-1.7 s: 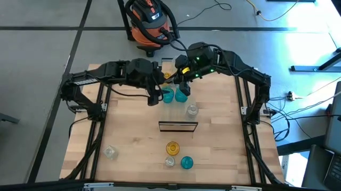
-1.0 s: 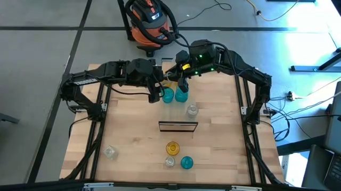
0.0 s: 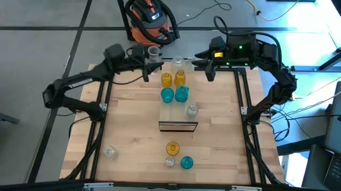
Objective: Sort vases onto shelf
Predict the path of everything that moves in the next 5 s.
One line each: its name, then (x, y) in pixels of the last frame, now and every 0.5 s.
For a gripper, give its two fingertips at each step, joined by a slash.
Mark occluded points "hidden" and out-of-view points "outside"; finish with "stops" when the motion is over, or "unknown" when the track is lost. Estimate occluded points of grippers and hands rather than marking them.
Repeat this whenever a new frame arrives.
tall clear glass vase: (154, 57) (156, 55) (157, 56) (159, 58) (164, 57) (164, 59) (165, 60) stops
robot's left gripper: (162, 54)/(163, 62) (163, 54)/(165, 59) (167, 55)/(168, 60) (165, 55)/(166, 61) (170, 55)/(171, 60) (172, 56)/(172, 62) (172, 58)/(172, 63) (173, 57)/(174, 63) (173, 55)/(174, 63) (168, 47)/(169, 55) (160, 48)/(161, 51)

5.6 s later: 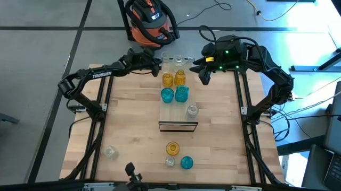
robot's left gripper: (161, 60)/(162, 61) (159, 66)/(160, 67) (161, 64)/(162, 65) (145, 87)/(145, 87) (115, 131)/(115, 131) (108, 145)/(108, 145) (106, 146)/(108, 152) (104, 146)/(107, 152) (106, 148)/(110, 154) (111, 152)/(111, 152) (121, 138)/(121, 138)
robot's right gripper: (191, 68)/(193, 64) (191, 68)/(193, 64) (191, 69)/(193, 64) (190, 69)/(193, 65) (180, 69)/(182, 64) (176, 76)/(177, 71) (179, 78)/(180, 74) (179, 79)/(180, 74) (179, 78)/(180, 74) (180, 79)/(181, 74) (180, 81)/(181, 76)

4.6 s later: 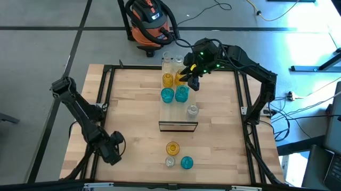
square clear glass vase: hidden hidden (143, 119) (156, 107) (162, 108) (164, 110) (165, 110) (165, 111) (166, 111) (168, 111) (172, 111)
robot's left gripper: (114, 151)/(114, 152) (122, 135)/(122, 135) (136, 112)/(136, 113) (154, 104)/(155, 104) (156, 104)/(156, 104) (160, 108)/(160, 108) (162, 108)/(163, 109) (162, 106)/(163, 108) (154, 112)/(154, 113) (160, 112)/(160, 112) (165, 109)/(165, 109)
robot's right gripper: (180, 79)/(181, 74) (180, 81)/(181, 77) (178, 86)/(177, 81) (184, 95)/(182, 90) (180, 102)/(178, 96) (184, 102)/(182, 97) (185, 103)/(184, 98) stops

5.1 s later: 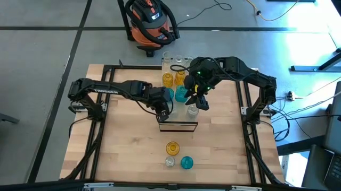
robot's left gripper: (166, 109)/(166, 109) (169, 110)/(169, 110) (171, 110)/(171, 110) (167, 110)/(167, 110) (143, 110)/(143, 110) (132, 120)/(132, 120) (131, 126)/(131, 126) (133, 126)/(133, 126) stops
robot's right gripper: (186, 103)/(185, 98) (186, 103)/(185, 98) (186, 103)/(185, 98) (187, 103)/(186, 98) (202, 110)/(202, 104) (195, 151)/(196, 144) (193, 163)/(194, 158) (190, 163)/(190, 157) (187, 166)/(187, 156) (185, 160)/(185, 159) (185, 158)/(185, 157)

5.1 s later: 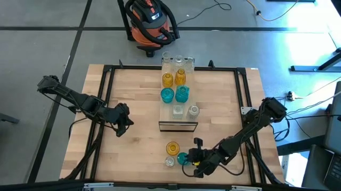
round teal vase: (183, 159) (183, 155) (183, 151) (183, 147) (182, 143) (185, 143) (195, 139) (206, 122) (215, 104) (205, 90) (195, 92)
robot's right gripper: (185, 159)/(185, 157) (185, 159)/(185, 153) (184, 155)/(185, 149) (182, 149)/(184, 143) (179, 142)/(182, 136) (179, 143)/(181, 141) (200, 146)/(202, 144) (210, 124)/(213, 123) (215, 100)/(218, 99) (202, 85)/(204, 84) (192, 88)/(194, 87)

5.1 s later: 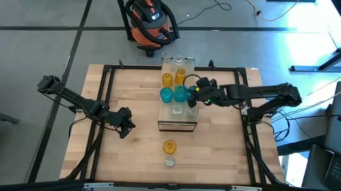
robot's left gripper: (136, 127)/(136, 127) (135, 127)/(135, 127) (135, 127)/(135, 127) (136, 124)/(136, 124) (144, 98)/(144, 98) (155, 98)/(155, 98) (159, 97)/(159, 97) (155, 101)/(155, 101) (143, 137)/(143, 137) (144, 144)/(144, 144) (139, 150)/(139, 150)
robot's right gripper: (190, 89)/(193, 87) (188, 91)/(190, 89) (186, 92)/(192, 88) (187, 86)/(192, 83) (192, 81)/(198, 77) (199, 80)/(204, 77) (205, 78)/(210, 74) (208, 82)/(213, 78) (202, 132)/(203, 125) (195, 159)/(194, 153) (175, 165)/(176, 158)

